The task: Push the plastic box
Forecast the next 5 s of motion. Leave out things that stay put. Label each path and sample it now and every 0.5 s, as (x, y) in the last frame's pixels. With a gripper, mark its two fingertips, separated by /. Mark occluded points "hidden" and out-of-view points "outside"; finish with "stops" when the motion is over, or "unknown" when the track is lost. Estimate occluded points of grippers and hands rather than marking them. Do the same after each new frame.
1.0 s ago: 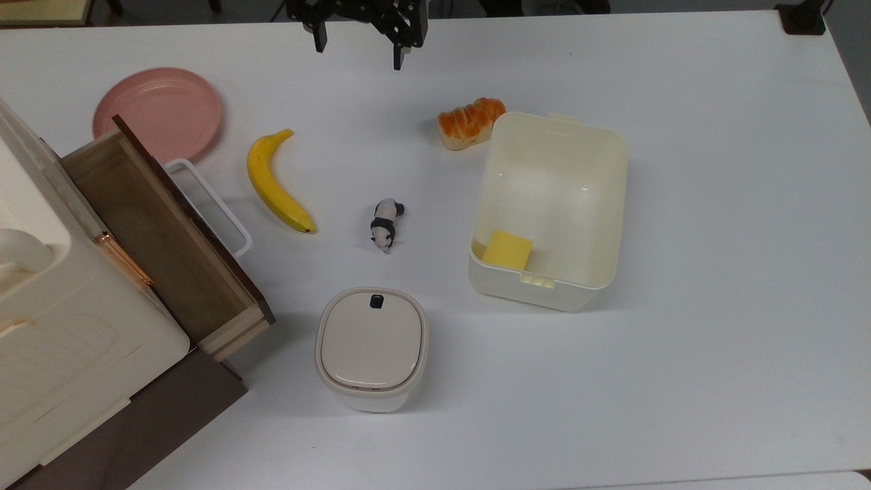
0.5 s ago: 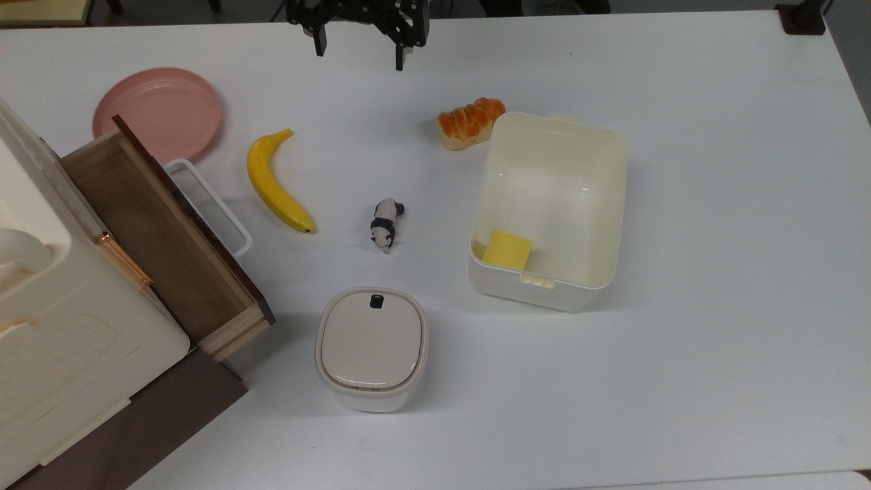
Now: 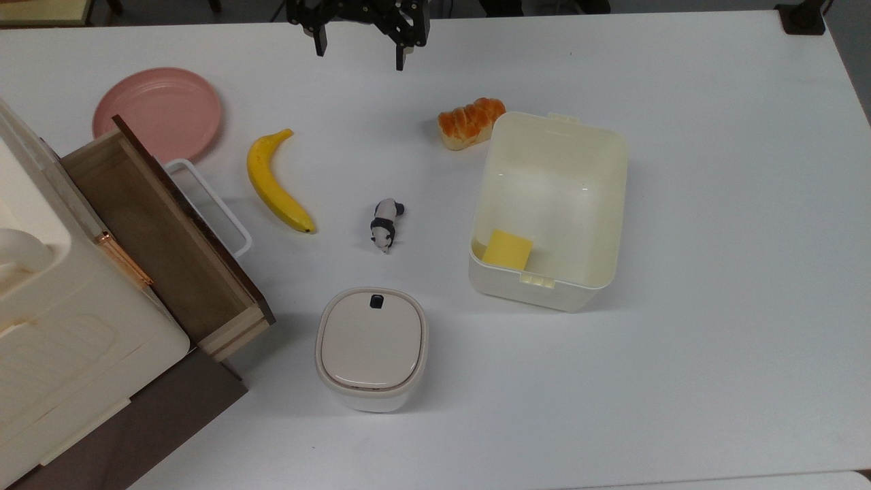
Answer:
cream plastic box: (548, 212) (548, 212) (548, 212) (548, 212) (548, 212) (548, 212) (548, 212) (548, 212) (548, 212) (554, 214) (578, 221)
gripper: (326, 51)/(397, 64) (330, 51)/(401, 64) (330, 63)/(402, 61) (326, 78)/(388, 52) (319, 87)/(369, 49) (331, 118)/(366, 72) (379, 174)/(408, 128) (404, 191)/(429, 145) (430, 207)/(454, 163) (456, 216)/(477, 173) (487, 224)/(506, 184)

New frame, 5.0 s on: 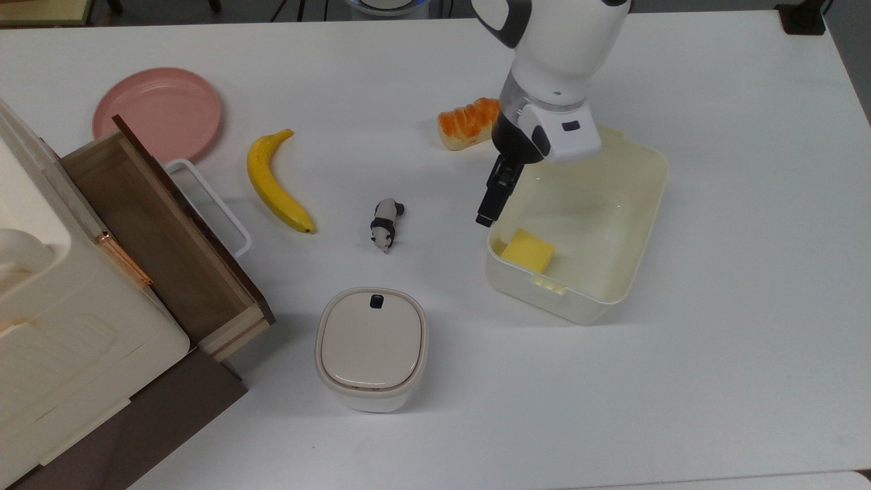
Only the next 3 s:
gripper: (486, 224)/(504, 184) (494, 227)/(512, 187) (420, 150)/(454, 113) (377, 66)/(433, 44) (345, 42)/(416, 50) (325, 45)/(396, 57) (334, 54)/(406, 63)

